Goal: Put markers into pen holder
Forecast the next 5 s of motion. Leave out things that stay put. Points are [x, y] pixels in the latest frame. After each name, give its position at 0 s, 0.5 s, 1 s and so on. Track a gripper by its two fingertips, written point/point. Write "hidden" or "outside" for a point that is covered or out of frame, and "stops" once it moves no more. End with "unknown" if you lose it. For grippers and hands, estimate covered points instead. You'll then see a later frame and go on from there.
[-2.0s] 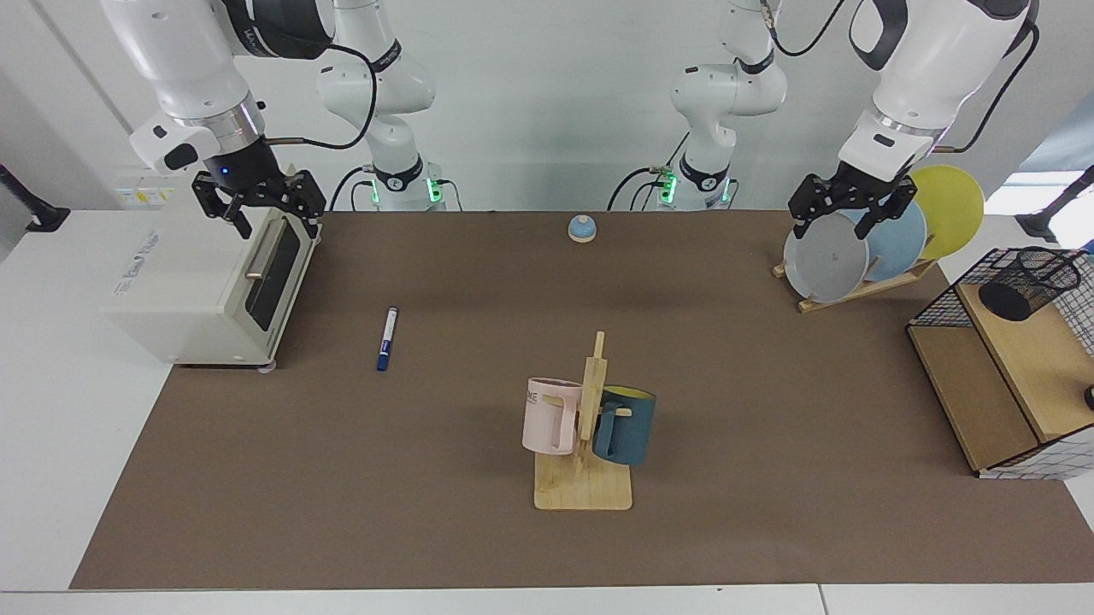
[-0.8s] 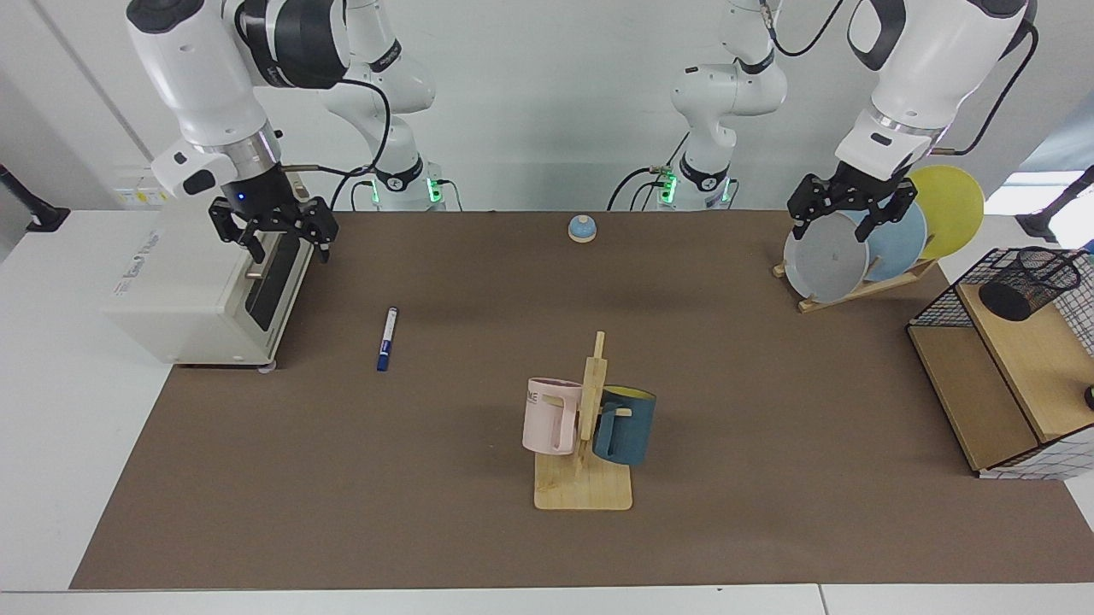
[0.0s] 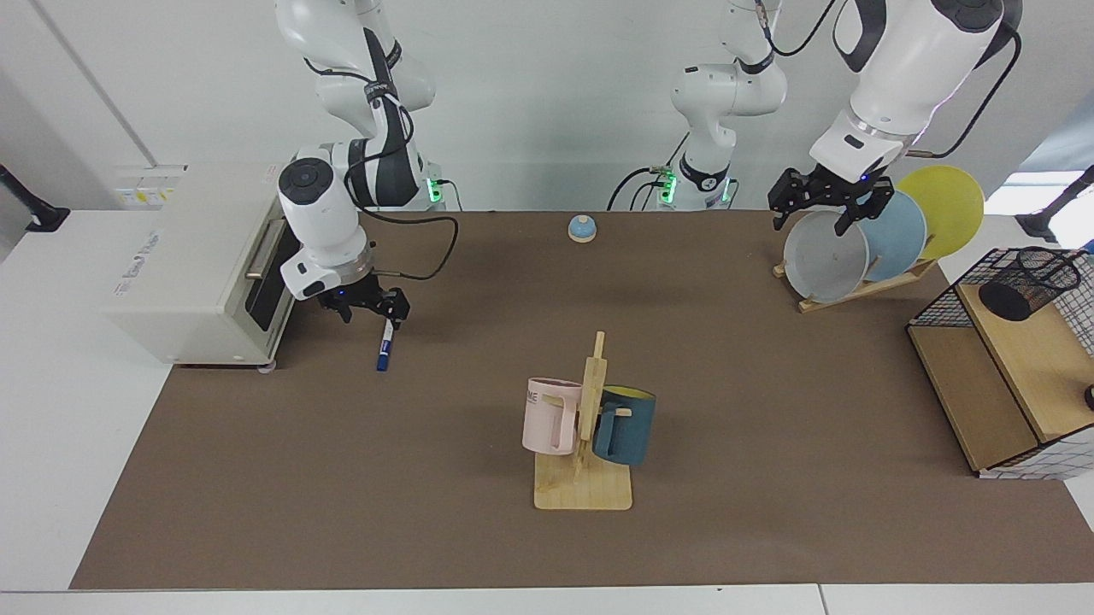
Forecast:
white marker with blue cap: [386, 338] [386, 338] [386, 338] [389, 339] [400, 334] [456, 304] [544, 272] [606, 252] [620, 246] stops
left gripper: [349, 321]/[397, 328] [353, 338]/[397, 347] [363, 342]/[400, 350] [382, 344]/[392, 346] [393, 341]/[400, 342] [445, 316]/[452, 313] [529, 284]/[538, 281] [590, 265]/[599, 262] [605, 260]/[613, 256] stops
right gripper: [778, 229]/[839, 234] [739, 217]/[799, 229] [745, 210]/[802, 238] [721, 206]/[772, 240] [704, 205]/[747, 242] [718, 210]/[759, 250] [691, 207]/[723, 250] [665, 221]/[683, 258] [654, 231]/[663, 261] [646, 231]/[652, 257] [637, 234]/[641, 247]

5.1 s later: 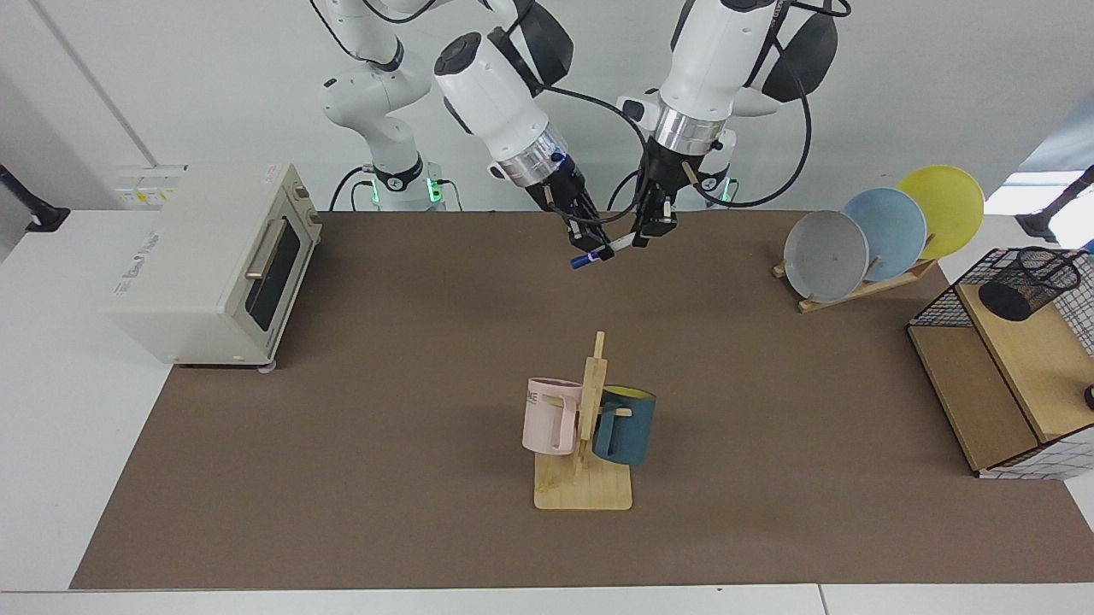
white marker with blue cap: [614, 246] [647, 253] [774, 279] [916, 271] [1018, 253] [1087, 244] hidden hidden [1063, 260] [1051, 247] [1032, 268]
left gripper: [600, 260]/[609, 256] [563, 278]/[570, 273] [390, 259]/[436, 278] [251, 242]/[318, 246] [263, 236]/[326, 238] stops
right gripper: [636, 234]/[639, 246] [671, 237]/[673, 249] [795, 259]/[801, 269] [936, 249]/[946, 258] [1037, 231]/[1050, 239] outside outside outside [1082, 237]/[1092, 246] [1061, 230]/[1077, 239] [1041, 234]/[1080, 247]

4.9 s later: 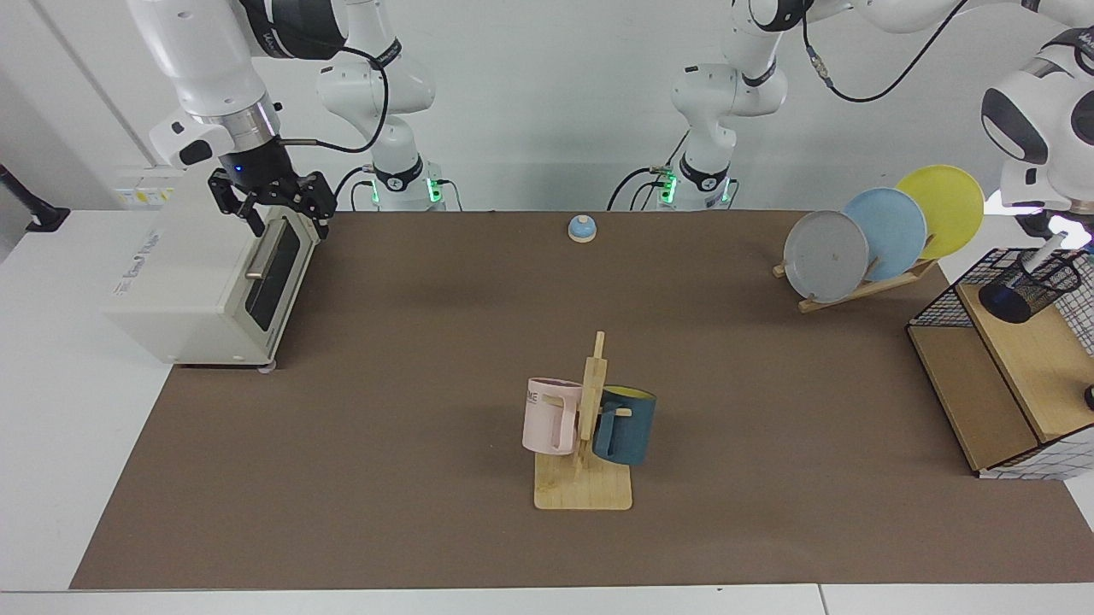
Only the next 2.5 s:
right gripper: [1043, 234]/[1079, 246] [1033, 236]/[1090, 253] [900, 258]/[970, 289] [780, 263]/[848, 283] [801, 253]/[869, 265] [817, 234]/[885, 243]

